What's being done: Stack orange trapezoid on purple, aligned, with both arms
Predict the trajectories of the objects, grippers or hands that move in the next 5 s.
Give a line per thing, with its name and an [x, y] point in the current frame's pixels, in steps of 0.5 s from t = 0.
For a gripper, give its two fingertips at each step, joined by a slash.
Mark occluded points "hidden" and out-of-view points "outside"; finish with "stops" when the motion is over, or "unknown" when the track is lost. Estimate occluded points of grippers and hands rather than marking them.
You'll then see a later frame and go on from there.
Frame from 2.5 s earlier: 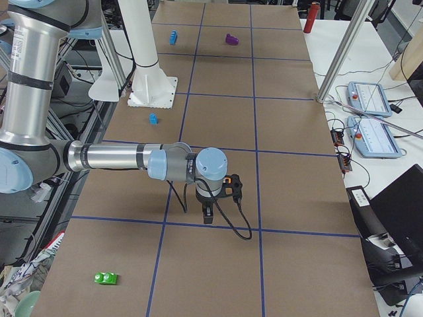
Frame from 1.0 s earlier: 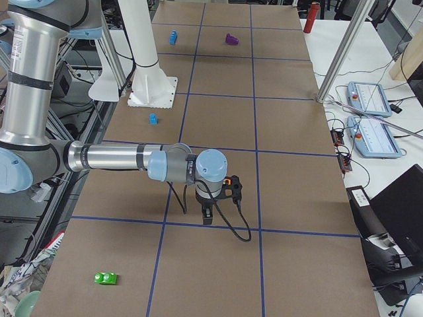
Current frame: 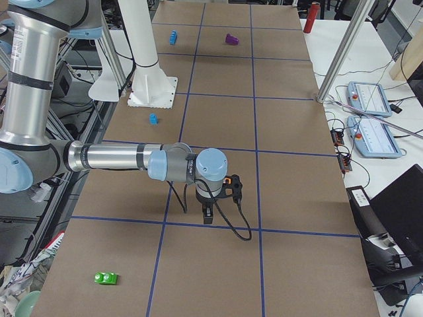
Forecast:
purple trapezoid block: [231, 40] [231, 40] [231, 40] [231, 40] [231, 40] [231, 40] [232, 41] [233, 44] [231, 59] [228, 80] [227, 88]
robot's left gripper: outside/[222, 1] [225, 3]/[221, 8] [225, 19]/[222, 25] [226, 28]/[223, 35] [227, 32]/[225, 39] [228, 35]/[225, 41] [227, 39]/[225, 41] [228, 42]/[228, 44] [224, 58]/[224, 60] [221, 79]/[220, 81] [219, 87]/[218, 91]

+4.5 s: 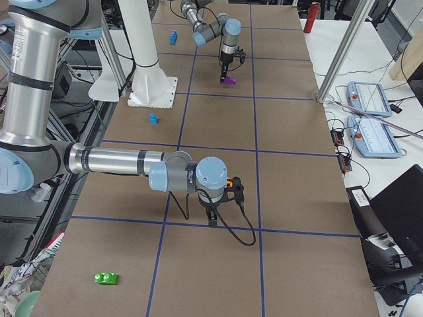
purple trapezoid block: [228, 81] [227, 88] [226, 93] stops
orange trapezoid block: [230, 183] [230, 183] [230, 183] [230, 183] [230, 183] [230, 183] [230, 183] [230, 183] [230, 182] [230, 172] [229, 139]
robot's left gripper: [221, 79]/[220, 82] [219, 88]/[218, 91] [219, 91]/[219, 95] [219, 92]/[218, 95] [219, 89]/[219, 96] [225, 82]/[224, 91] [225, 81]/[225, 90] [225, 80]/[225, 89] [225, 80]/[225, 89] [225, 79]/[226, 89] [226, 67]/[226, 76]
robot's right gripper: [208, 197]/[211, 220] [208, 197]/[212, 220] [208, 197]/[212, 220] [208, 197]/[211, 220] [208, 197]/[211, 220] [214, 190]/[217, 211] [227, 178]/[228, 197] [229, 173]/[230, 191] [229, 177]/[230, 188] [231, 172]/[232, 178] [235, 124]/[235, 130]

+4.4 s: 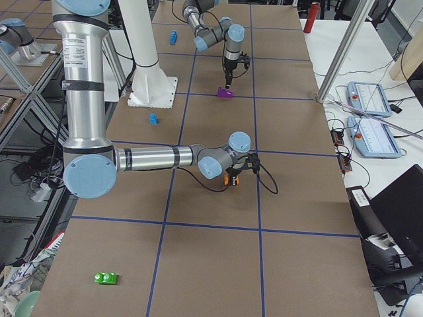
orange trapezoid block: [231, 180] [230, 147] [229, 114] [227, 89] [225, 87] [223, 86] stops
robot's left gripper: [225, 80]/[225, 89] [226, 71]/[226, 79] [226, 56]/[224, 64] [225, 49]/[223, 57] stops
robot's right gripper: [230, 177]/[231, 183] [236, 134]/[236, 140] [232, 100]/[232, 105] [227, 87]/[227, 91] [224, 85]/[224, 89] [222, 85]/[222, 89] [222, 86]/[222, 90] [222, 86]/[222, 90] [221, 87]/[221, 91] stops

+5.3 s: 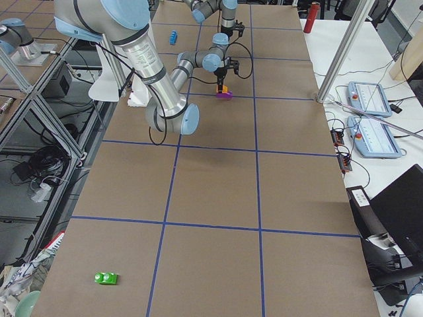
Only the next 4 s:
robot's left gripper: [225, 49]/[222, 56] [225, 48]/[222, 56] [225, 46]/[223, 53] [232, 34]/[229, 42] [240, 12]/[235, 18] [239, 0]/[236, 6] outside/[236, 2] stops
robot's right gripper: [220, 88]/[220, 93] [220, 83]/[221, 93] [224, 78]/[224, 89] [230, 96]/[228, 108] [237, 125]/[238, 140] [238, 159]/[240, 177] [231, 179]/[234, 200] [230, 184]/[232, 205] [230, 184]/[231, 205]

